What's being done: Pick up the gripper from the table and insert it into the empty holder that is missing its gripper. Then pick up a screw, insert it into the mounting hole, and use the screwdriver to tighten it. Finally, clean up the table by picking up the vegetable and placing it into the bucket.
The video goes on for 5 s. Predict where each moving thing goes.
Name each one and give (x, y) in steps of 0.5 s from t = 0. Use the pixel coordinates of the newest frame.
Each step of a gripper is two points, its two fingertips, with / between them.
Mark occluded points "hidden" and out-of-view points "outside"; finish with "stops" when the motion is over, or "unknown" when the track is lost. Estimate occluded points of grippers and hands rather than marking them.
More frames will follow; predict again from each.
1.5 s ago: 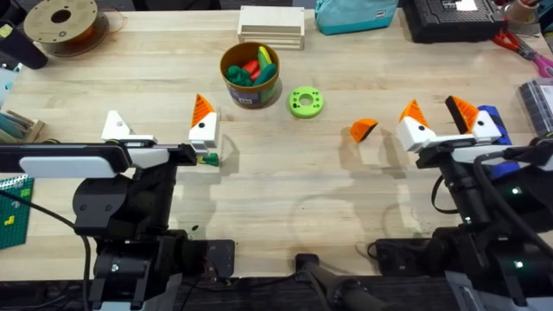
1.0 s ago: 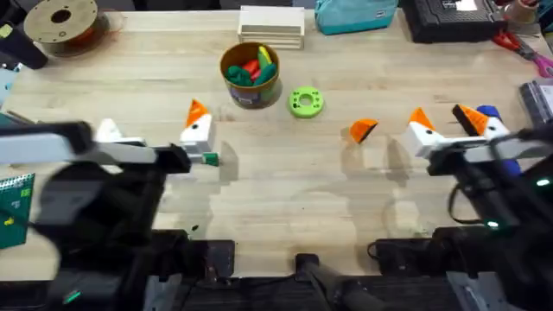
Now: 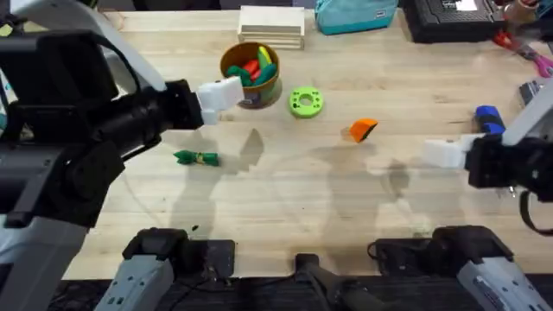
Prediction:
left gripper: (217, 117)/(241, 98) (214, 113)/(256, 115) (210, 110)/(272, 132) (209, 108)/(281, 141) (209, 108)/(281, 142) (209, 108)/(281, 142) (217, 111)/(287, 150) (233, 119)/(296, 169) (247, 128)/(303, 189) stops
right gripper: (425, 151)/(461, 145) (424, 156)/(460, 150) (424, 161)/(459, 154) (423, 164)/(458, 157) (423, 164)/(458, 157) (413, 123)/(448, 118) (376, 124)/(408, 117) (350, 134)/(377, 125) (351, 136)/(371, 128) (352, 135)/(369, 129) (355, 134)/(365, 131)

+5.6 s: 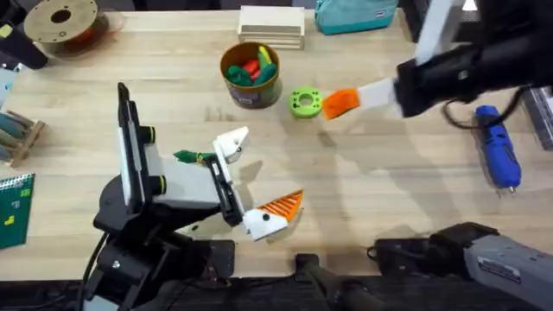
orange gripper finger piece: (336, 106) (273, 144) (261, 143) (250, 141) (241, 139) (237, 135) (236, 133) (238, 134) (246, 139) (252, 143) (252, 144)
left gripper: (247, 128)/(303, 189) (247, 128)/(303, 189) (244, 126)/(301, 184) (240, 125)/(299, 178) (237, 122)/(297, 172) (232, 120)/(294, 165) (230, 118)/(293, 162) (232, 118)/(294, 166) (239, 123)/(299, 177) (251, 129)/(302, 184) (263, 135)/(303, 186)
right gripper: (328, 105)/(338, 109) (278, 137)/(283, 148) (266, 135)/(272, 146) (254, 133)/(261, 144) (244, 130)/(253, 142) (237, 126)/(247, 140) (234, 123)/(245, 138) (235, 122)/(248, 139) (233, 124)/(258, 139) (242, 118)/(271, 127) (259, 103)/(282, 109)

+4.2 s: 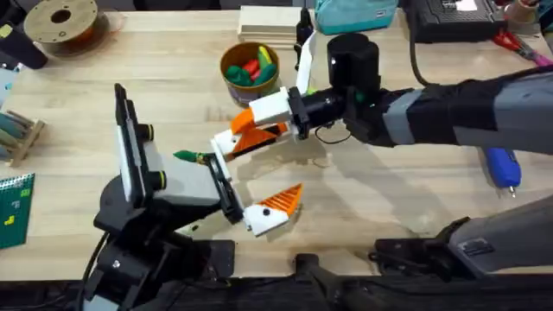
left gripper: (244, 126)/(302, 183) (256, 131)/(302, 185) (268, 137)/(303, 186) (278, 141)/(303, 187) stops
right gripper: (232, 126)/(264, 138) (249, 112)/(275, 120) (266, 98)/(286, 101) (280, 88)/(295, 88) (284, 96)/(297, 93) (288, 103)/(299, 99) (291, 108)/(300, 103) (293, 107)/(298, 104) (292, 102)/(296, 100) (286, 68)/(289, 68) (261, 91)/(265, 93)

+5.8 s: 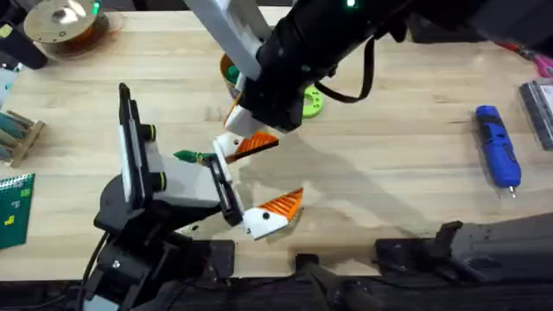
right gripper: (231, 126)/(234, 128) (235, 135)/(239, 136) (235, 137)/(239, 139) (235, 139)/(239, 141) (235, 140)/(239, 142) (235, 139)/(238, 141) (234, 138)/(238, 140) (234, 138)/(238, 140) (235, 140)/(238, 142) stops

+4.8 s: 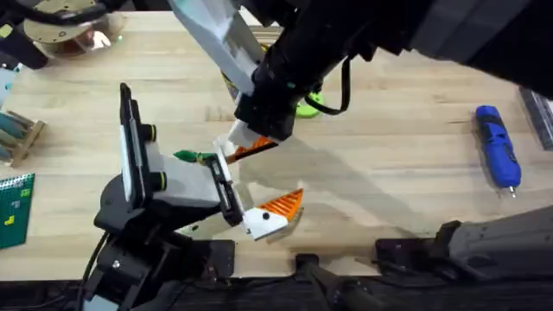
orange gripper finger piece: (253, 144) (253, 144) (253, 144) (253, 144) (253, 144) (253, 144) (257, 153) (266, 166) (266, 166) (264, 161) (261, 157)
small black screw: hidden hidden hidden (237, 142) (237, 142) (237, 142) (240, 152) (246, 166) (246, 166) (244, 162) (241, 159)
left gripper: (279, 143)/(303, 188) (279, 142)/(303, 188) (279, 142)/(303, 188) (279, 142)/(303, 189) (279, 142)/(302, 189) (279, 142)/(302, 189) (283, 150)/(297, 179) (289, 162)/(290, 164) (289, 162)/(290, 164) (287, 157)/(288, 159) (284, 151)/(285, 154)
right gripper: (235, 141)/(239, 143) (231, 149)/(241, 138) (226, 156)/(243, 133) (270, 130)/(295, 100) (325, 138)/(353, 104) (337, 163)/(354, 113) (326, 181)/(334, 138) (335, 159)/(356, 130) (432, 126)/(458, 112) (474, 121)/(503, 108) (468, 126)/(497, 117)

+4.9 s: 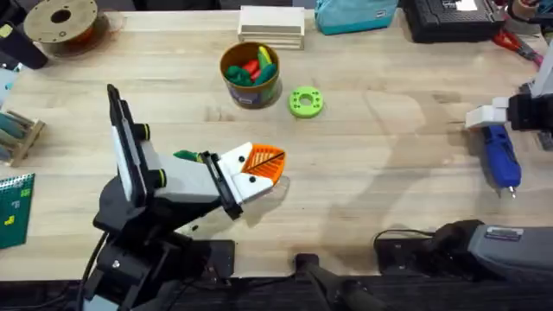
blue electric screwdriver: (498, 149) (496, 148) (495, 146) (500, 135) (507, 92) (491, 66) (461, 63) (392, 47) (316, 43) (283, 52) (260, 64)
right gripper: (467, 126)/(497, 117) (470, 126)/(499, 119) (473, 127)/(500, 122) (484, 116)/(511, 111) (493, 69)/(522, 65) (478, 44)/(508, 38) (450, 45)/(479, 34) (383, 21)/(410, 7) (306, 10)/(331, 0) (269, 25)/(295, 11) (243, 46)/(269, 24)

